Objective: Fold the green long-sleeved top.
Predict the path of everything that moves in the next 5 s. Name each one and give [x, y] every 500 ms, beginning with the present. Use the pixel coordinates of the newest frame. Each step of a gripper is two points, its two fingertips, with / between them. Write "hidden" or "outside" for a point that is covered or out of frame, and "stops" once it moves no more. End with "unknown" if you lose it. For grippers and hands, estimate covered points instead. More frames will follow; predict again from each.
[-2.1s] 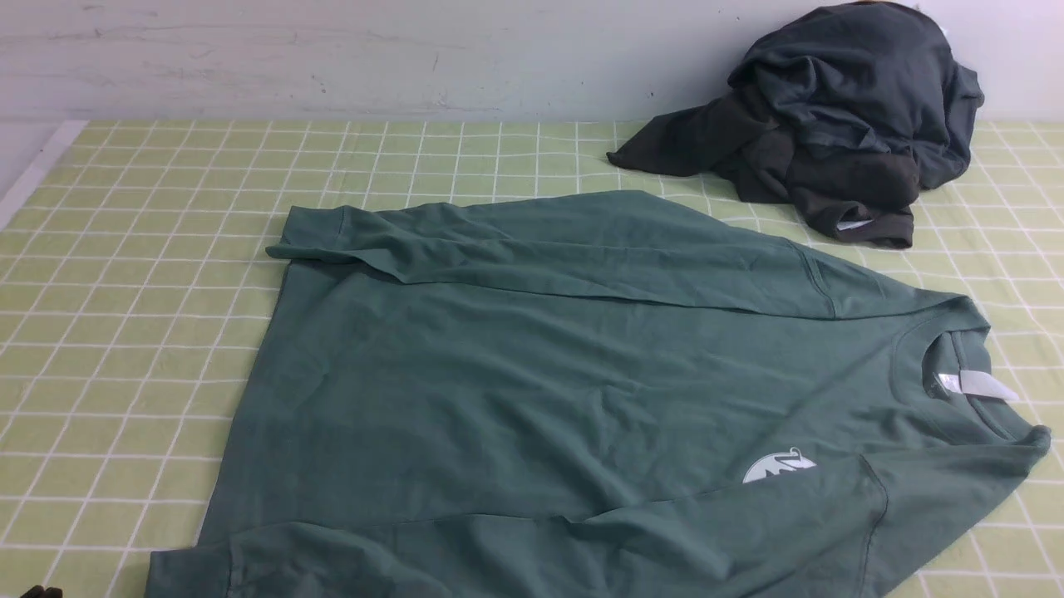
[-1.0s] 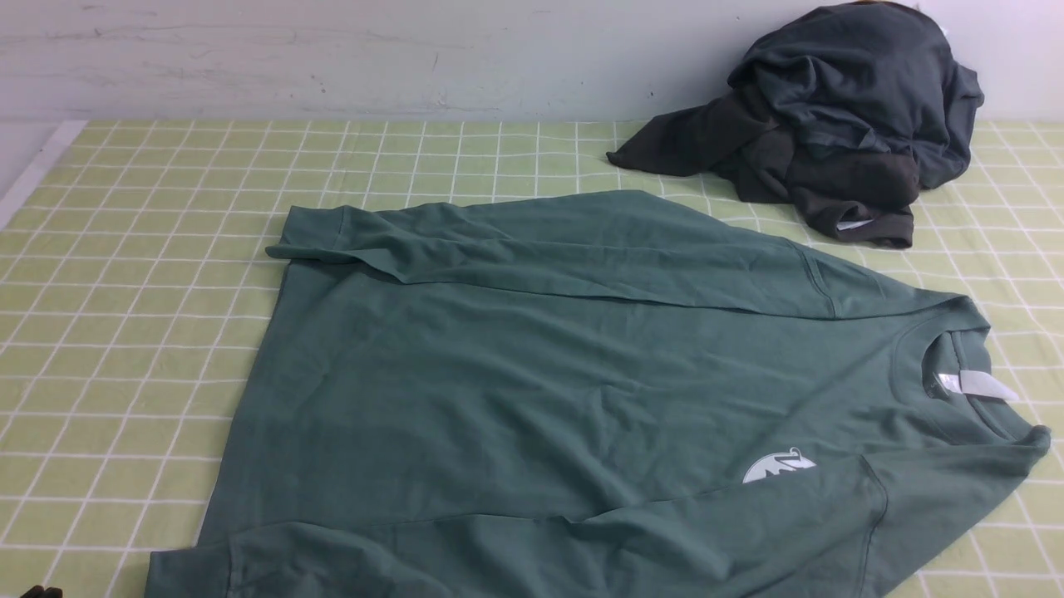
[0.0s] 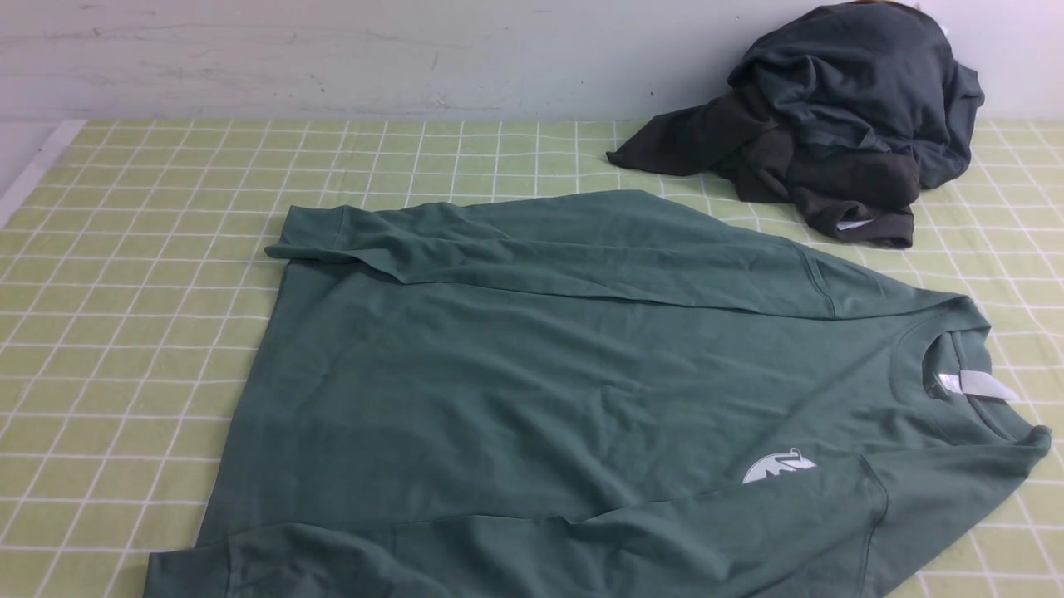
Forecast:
robot's left gripper: outside outside [78, 438]/[78, 438] [160, 563]/[167, 563] [132, 565]/[185, 558] [167, 534]/[168, 534] [152, 254]/[152, 254] [244, 259]/[260, 258] [260, 214]/[295, 206] [265, 258]/[294, 244] [293, 237]/[294, 237]
robot's right gripper: outside outside outside [842, 480]/[842, 480] [795, 507]/[795, 507] [796, 516]/[796, 516] [797, 517]/[797, 517] [797, 518]/[797, 518] [786, 496]/[786, 496] [783, 488]/[783, 488] [783, 488]/[783, 488]

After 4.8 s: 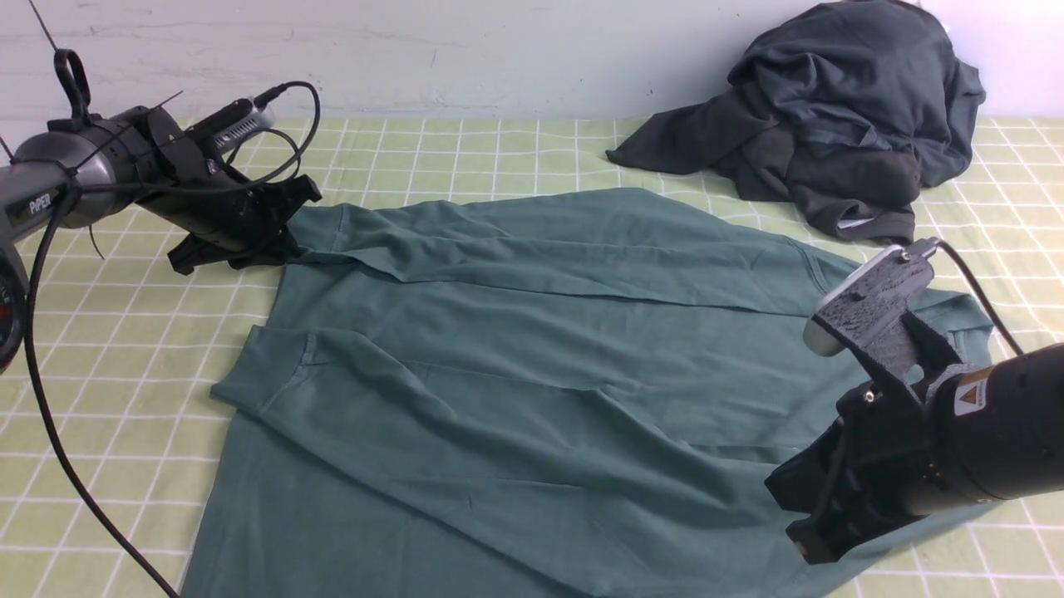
robot's left gripper: [290, 252]/[300, 246] [264, 202]/[265, 202] [206, 380]/[208, 380] [213, 391]/[259, 401] outside outside outside outside outside outside outside
robot's right gripper: [783, 488]/[783, 488] [783, 490]/[783, 490] [781, 499]/[781, 499] [791, 537]/[791, 537] [770, 533]/[770, 533] [760, 536]/[760, 536] [730, 503]/[730, 503] [840, 524]/[835, 500] [926, 529]/[918, 490] [946, 540]/[937, 507] [940, 533]/[938, 525]

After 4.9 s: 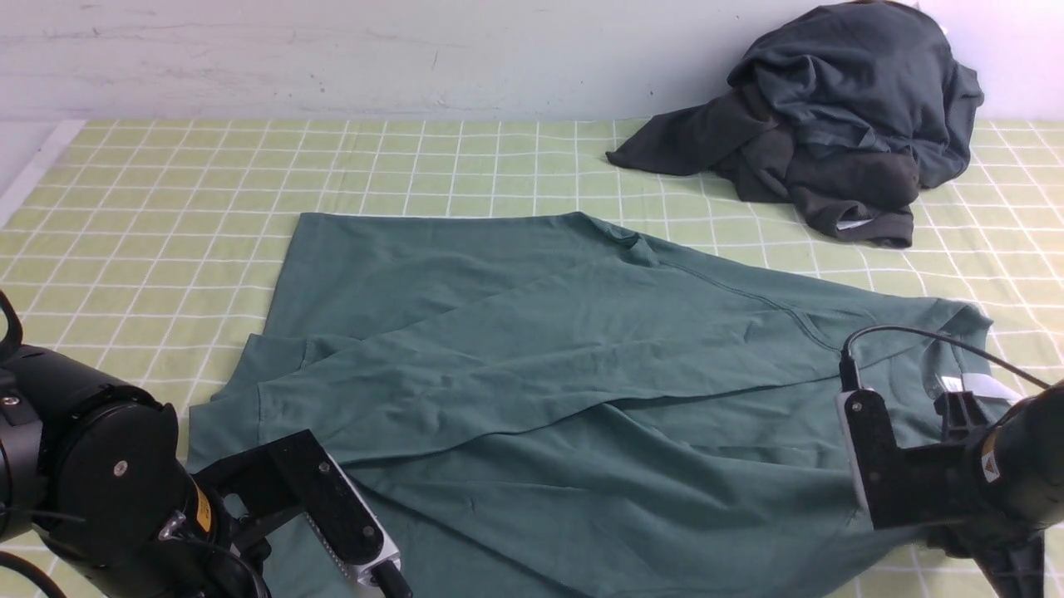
green long-sleeved top: [574, 420] [560, 373] [552, 330] [567, 307] [573, 303] [580, 300] [585, 296] stops
robot's left gripper: outside [218, 575]/[218, 575] [196, 293]/[196, 293] [265, 181]/[266, 181] [284, 204]/[297, 210] [286, 170]/[320, 176] [398, 249]/[398, 249] [380, 257]/[380, 257] [196, 147]/[196, 147] [118, 339]/[118, 339] [120, 376]/[120, 376]
robot's right gripper: [943, 544]/[936, 524] [956, 495]/[956, 493] [893, 247]/[893, 246] [827, 213]/[828, 212] [825, 240]/[836, 233] [772, 183]/[787, 177] [625, 256]/[625, 256] [688, 150]/[689, 150] [934, 146]/[939, 146] [922, 304]/[961, 307] [928, 327]/[991, 345]

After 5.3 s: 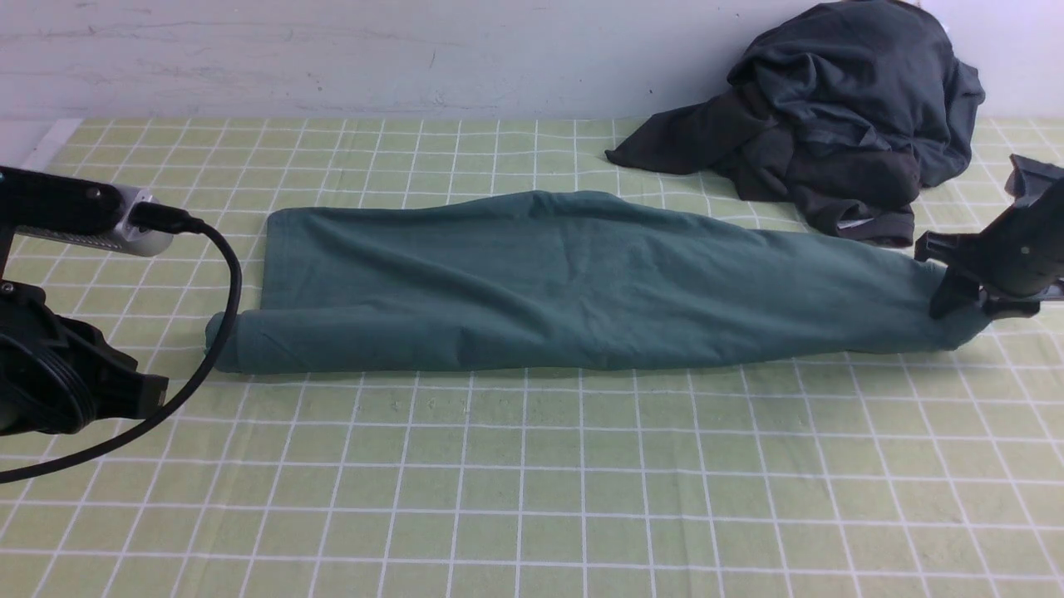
green long-sleeved top: [582, 289] [697, 279] [669, 288] [645, 296] stops
robot's left gripper: [121, 376]/[121, 376] [120, 385]/[120, 385] [125, 382]/[125, 382] [129, 382]/[129, 382] [139, 376]/[139, 376] [135, 369]/[135, 369] [103, 326]/[103, 326] outside outside stops
robot's right gripper: [934, 319]/[960, 326] outside [608, 128]/[617, 126] [498, 160]/[538, 148] [501, 304]/[504, 303] [530, 350]/[530, 350] [497, 320]/[497, 320] outside outside [928, 442]/[928, 442] [999, 530]/[1000, 530]

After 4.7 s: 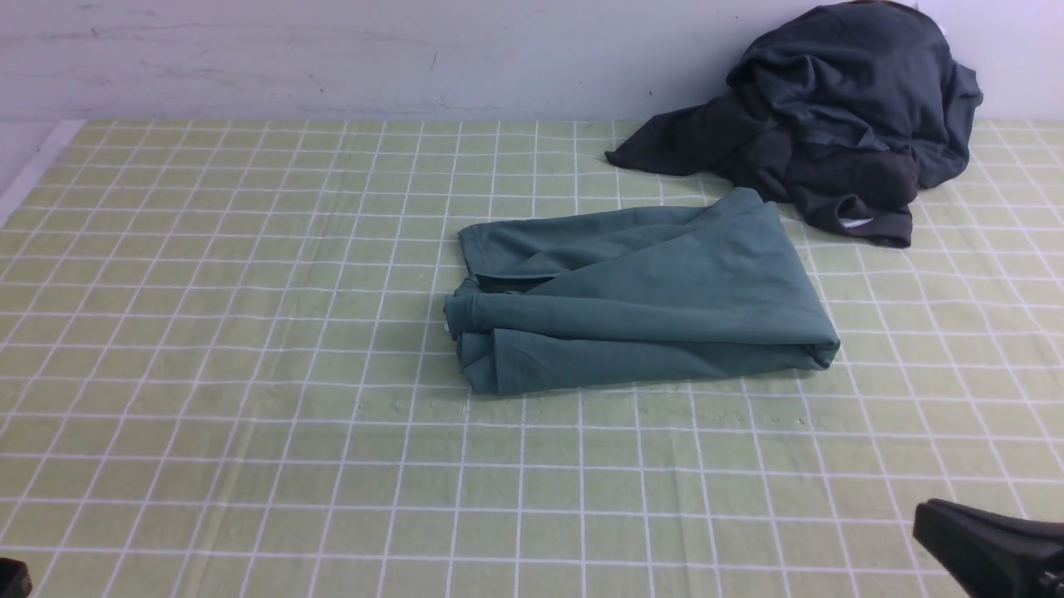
robot's right gripper: [930, 513]/[930, 513] outside outside outside stops

